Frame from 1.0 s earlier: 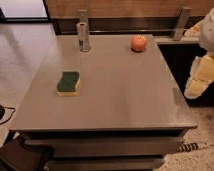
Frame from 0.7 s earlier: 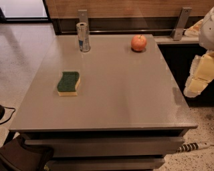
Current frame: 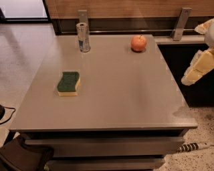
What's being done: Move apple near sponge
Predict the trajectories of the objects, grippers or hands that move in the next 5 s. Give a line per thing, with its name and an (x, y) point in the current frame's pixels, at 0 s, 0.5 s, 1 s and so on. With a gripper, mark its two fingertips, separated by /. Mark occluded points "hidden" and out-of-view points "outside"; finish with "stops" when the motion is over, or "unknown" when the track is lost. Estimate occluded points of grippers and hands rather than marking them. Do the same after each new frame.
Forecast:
robot gripper: (184, 82)/(196, 29) (175, 70)/(195, 23) (166, 57)/(194, 17) (159, 49)/(192, 14) (158, 48)/(190, 16) (153, 48)/(181, 21) (147, 48)/(171, 25) (140, 49)/(161, 27) (135, 51)/(154, 31) (132, 51)/(149, 34) (132, 48)/(143, 35)

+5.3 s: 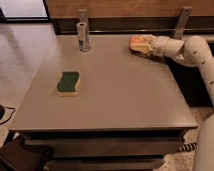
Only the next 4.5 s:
red apple: (137, 43) (137, 41) (136, 39) (133, 43) (130, 46) (118, 55) (106, 64) (101, 74) (100, 78) (99, 78)
robot gripper: (131, 46)/(139, 36) (131, 44)/(139, 34) (130, 42)/(139, 31) (127, 47)/(136, 34) (123, 51)/(133, 36) (111, 61)/(120, 45) (100, 71)/(107, 54) (96, 81)/(102, 64) (95, 85)/(100, 67) (94, 86)/(99, 68)

